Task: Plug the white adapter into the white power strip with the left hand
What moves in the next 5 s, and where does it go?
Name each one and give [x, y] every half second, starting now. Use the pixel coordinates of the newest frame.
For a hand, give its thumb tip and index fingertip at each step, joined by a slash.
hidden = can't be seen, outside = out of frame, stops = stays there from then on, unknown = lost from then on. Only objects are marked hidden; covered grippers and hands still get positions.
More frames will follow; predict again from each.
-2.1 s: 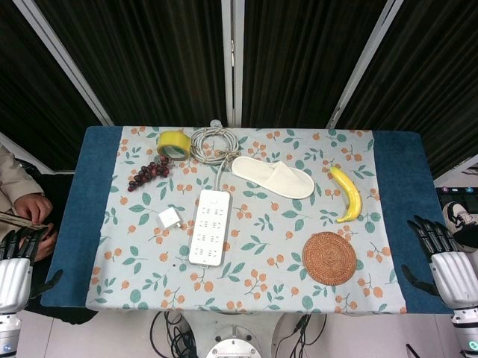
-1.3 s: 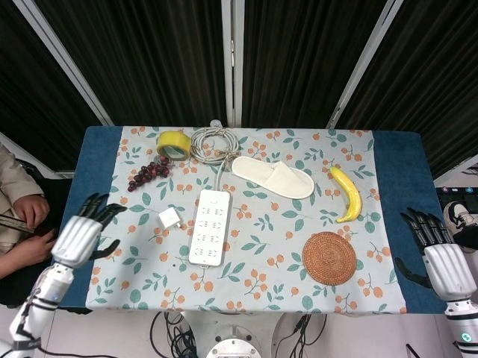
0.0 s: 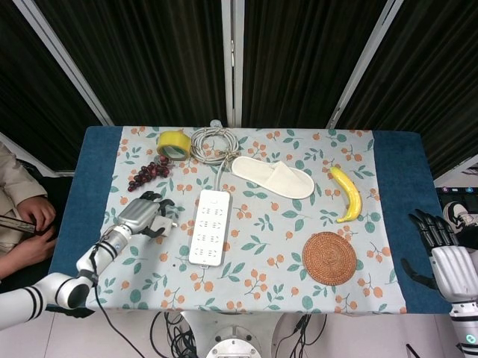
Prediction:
white power adapter: [162, 225] [161, 227] [161, 227] [161, 226] [160, 223] [159, 222] [159, 222] [158, 220] [154, 218] [141, 225] [144, 227]
left robot hand: [164, 229]/[173, 204] [157, 230]/[164, 204] [161, 241]/[167, 214] [161, 238]/[167, 211] [160, 233]/[166, 205] [158, 229]/[162, 205] [156, 229]/[157, 211] [154, 227]/[154, 212] [146, 224]/[147, 210] [135, 229]/[140, 217] [142, 234]/[150, 220]

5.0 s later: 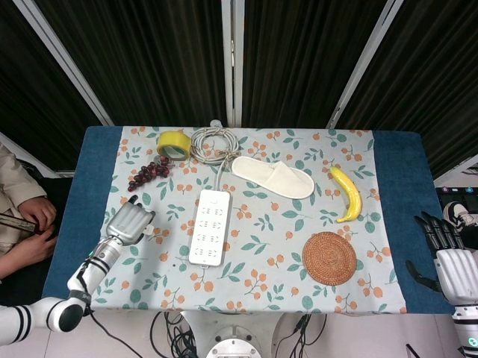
white power adapter: [144, 227] [146, 227] [148, 227] [148, 227] [148, 227] [152, 224] [162, 216] [189, 215] [205, 217] stops
left robot hand: [142, 234]/[150, 220] [144, 234]/[153, 219] [145, 235]/[156, 213] [146, 235]/[160, 213] [146, 234]/[158, 219] [151, 231]/[160, 217] [161, 222]/[165, 208] [191, 223]/[195, 208] [207, 225]/[211, 210] stops

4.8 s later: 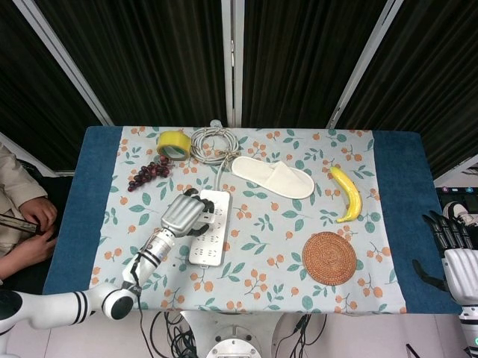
left robot hand: [208, 225]/[211, 211] [208, 227]/[212, 213] [208, 227]/[212, 213] [208, 227]/[211, 214] [207, 228]/[211, 214] [206, 230]/[215, 214] [207, 230]/[221, 210] [213, 227]/[224, 211] [219, 226]/[227, 211] [223, 230]/[231, 209] [223, 230]/[230, 209]

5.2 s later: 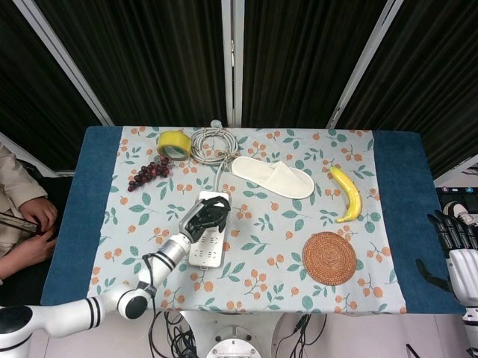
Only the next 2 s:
left robot hand: [221, 230]/[228, 210] [218, 231]/[226, 210] [198, 201]/[200, 208] [140, 205]/[136, 169] [68, 246]/[58, 208]
right robot hand: [417, 260]/[428, 215] [417, 260]/[426, 215] [420, 259]/[431, 214] [424, 256]/[433, 210] [429, 260]/[441, 214]

